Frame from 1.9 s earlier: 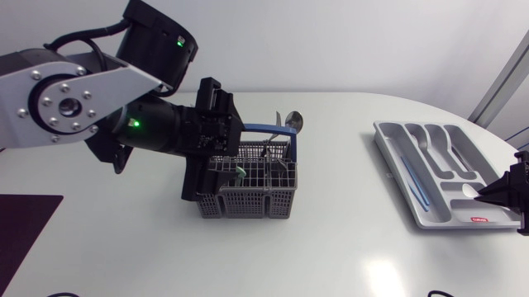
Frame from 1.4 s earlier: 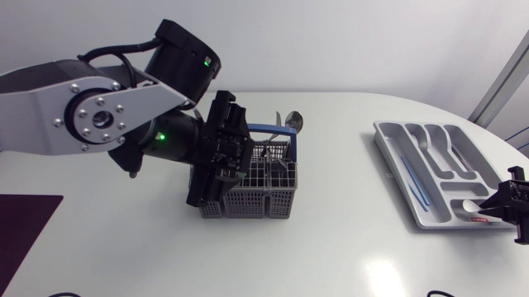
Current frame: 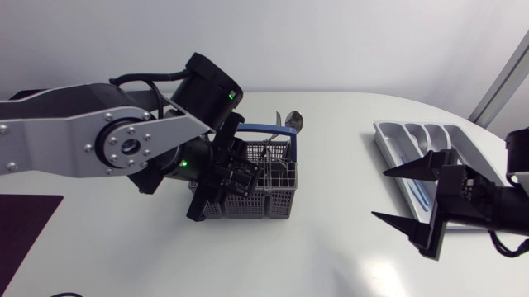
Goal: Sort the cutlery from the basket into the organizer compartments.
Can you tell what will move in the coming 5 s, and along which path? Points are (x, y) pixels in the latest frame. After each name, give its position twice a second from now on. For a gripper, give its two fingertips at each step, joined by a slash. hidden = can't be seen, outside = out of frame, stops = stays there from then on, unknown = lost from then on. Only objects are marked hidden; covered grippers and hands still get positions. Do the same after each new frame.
green plastic spoon: hidden hidden hidden hidden (240, 181) (239, 179) (238, 176) (236, 167) (230, 152) stops
robot's left gripper: (243, 172)/(236, 189) (242, 176)/(237, 187) (238, 176)/(236, 181) (235, 173)/(234, 176) (234, 174)/(234, 175) (234, 161)/(234, 162) (230, 162)/(230, 163) (224, 157)/(224, 159) (215, 142)/(215, 143) stops
robot's right gripper: (369, 215)/(382, 174) (318, 223)/(336, 184) (291, 231)/(310, 192) (283, 229)/(302, 191) (282, 229)/(302, 191) (279, 232)/(298, 192) (275, 232)/(294, 192) stops

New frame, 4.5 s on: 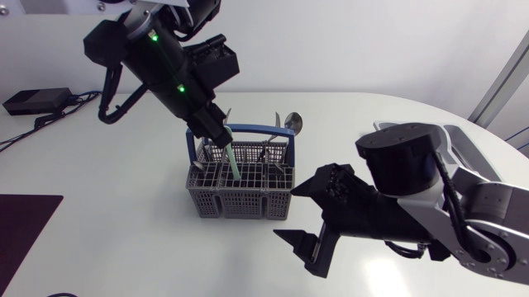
green plastic spoon: (231, 154) (230, 154) (232, 150) (241, 135) (257, 137) (271, 141) (272, 139) (276, 143) (297, 154) (339, 171) (396, 202)
robot's left gripper: (218, 143)/(219, 144) (217, 142)/(219, 144) (215, 140)/(217, 141) (221, 117)/(223, 118) (252, 142)/(254, 143) (255, 130)/(257, 131) (256, 132)/(258, 133) (255, 134)/(257, 134) (237, 95)/(260, 97) (233, 99)/(258, 128) (263, 136)/(269, 184)
robot's right gripper: (273, 235)/(292, 194) (272, 234)/(291, 193) (269, 234)/(289, 193) (270, 232)/(290, 191) (268, 194)/(296, 155) (266, 168)/(287, 145) (266, 142)/(273, 135) (267, 137)/(269, 135) (268, 143)/(270, 141) (328, 162)/(330, 160) (388, 202)/(389, 200)

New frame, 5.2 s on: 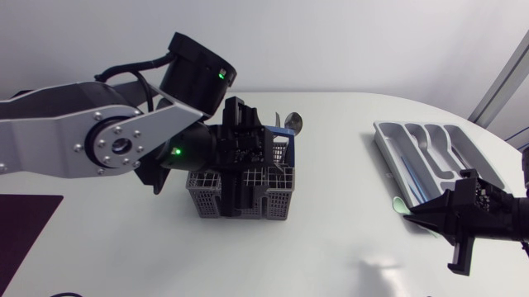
green plastic spoon: (414, 216) (461, 207) (466, 210) (471, 214) (475, 216) (475, 216) hidden hidden hidden hidden hidden
robot's left gripper: (268, 148)/(266, 194) (269, 159)/(261, 200) (270, 156)/(261, 196) (270, 160)/(258, 198) (280, 158)/(271, 186) (281, 163)/(276, 176) (281, 164)/(278, 169) (278, 169)/(278, 170) (278, 170)/(278, 170) (280, 151)/(280, 151) (273, 146)/(273, 146)
robot's right gripper: (401, 216)/(402, 214) (448, 209)/(448, 207) (471, 213)/(471, 211) (475, 219)/(473, 208) (472, 220)/(470, 189) (432, 224)/(433, 187) (391, 235)/(395, 194) (363, 233)/(370, 191) (352, 229)/(361, 187) (333, 219)/(346, 176) (323, 221)/(337, 177)

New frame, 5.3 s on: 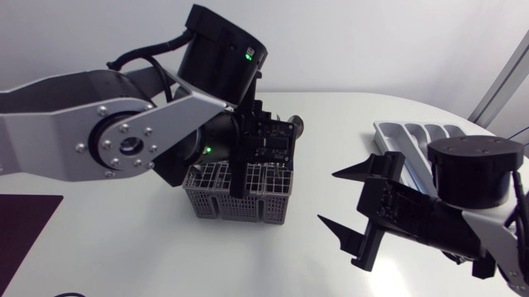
metal teaspoon: hidden hidden (278, 154) (287, 147) (296, 147) (295, 150) (293, 151) (320, 161) (365, 176) (416, 192) (452, 205)
robot's left gripper: (272, 143)/(272, 143) (270, 138)/(270, 138) (270, 141)/(270, 141) (270, 129)/(270, 129) (271, 129)/(272, 130) (269, 136)/(271, 136) (269, 137)/(270, 138) (250, 91)/(285, 110) (198, 67)/(227, 103) (196, 111)/(207, 157) (196, 122)/(199, 166)
robot's right gripper: (317, 219)/(333, 176) (307, 222)/(323, 180) (304, 215)/(323, 175) (301, 196)/(329, 159) (287, 174)/(314, 142) (283, 150)/(291, 140) (286, 147)/(287, 146) (299, 155)/(299, 155) (359, 175)/(359, 175) (400, 202)/(400, 202) (451, 200)/(451, 200)

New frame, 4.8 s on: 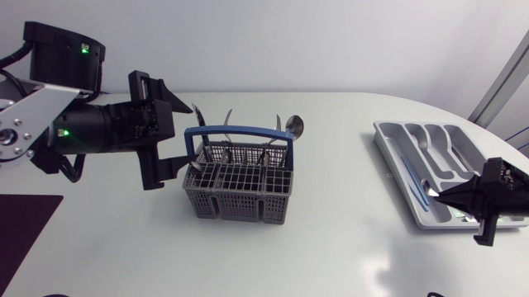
metal teaspoon: (446, 202) (462, 209) (477, 216) (478, 216) (479, 215) (479, 215) hidden hidden hidden hidden hidden
metal teaspoon: (200, 177) (200, 177) (200, 177) (200, 177) (200, 177) (200, 177) (201, 177) (201, 177) (197, 165) (194, 153) (190, 140)
robot's left gripper: (193, 117)/(198, 163) (198, 123)/(198, 167) (196, 128)/(192, 170) (197, 130)/(189, 170) (197, 147)/(186, 185) (202, 153)/(189, 187) (203, 152)/(190, 185) (206, 153)/(192, 187) (201, 143)/(192, 181) (192, 127)/(189, 169) (180, 123)/(180, 123)
robot's right gripper: (431, 200)/(431, 200) (471, 205)/(471, 205) (473, 220)/(473, 207) (462, 214)/(464, 179) (404, 206)/(408, 164) (333, 210)/(342, 164) (282, 210)/(296, 168) (256, 215)/(271, 174) (241, 213)/(257, 172) (234, 211)/(250, 170) (234, 211)/(250, 169)

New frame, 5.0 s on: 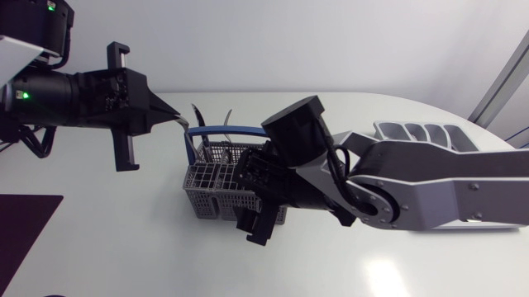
metal teaspoon: (190, 140) (198, 123) (220, 121) (227, 129) (226, 130) (237, 136) (308, 141) (406, 159) (460, 185) (485, 197) (480, 214)
robot's left gripper: (180, 123)/(180, 123) (178, 106)/(178, 106) (201, 114)/(201, 114) (207, 122)/(207, 122) (207, 121)/(207, 121) (190, 105)/(215, 111) (168, 82)/(204, 96) (161, 96)/(196, 116) (159, 105)/(196, 127) (161, 116)/(197, 139) (156, 134)/(190, 161)
robot's right gripper: (234, 211)/(250, 169) (230, 180)/(253, 138) (222, 157)/(250, 116) (224, 134)/(237, 115) (227, 130)/(229, 126) (229, 138)/(229, 138) (310, 139)/(310, 139) (406, 157)/(406, 157) (453, 188)/(453, 188) (478, 202)/(478, 202) (478, 212)/(480, 203)

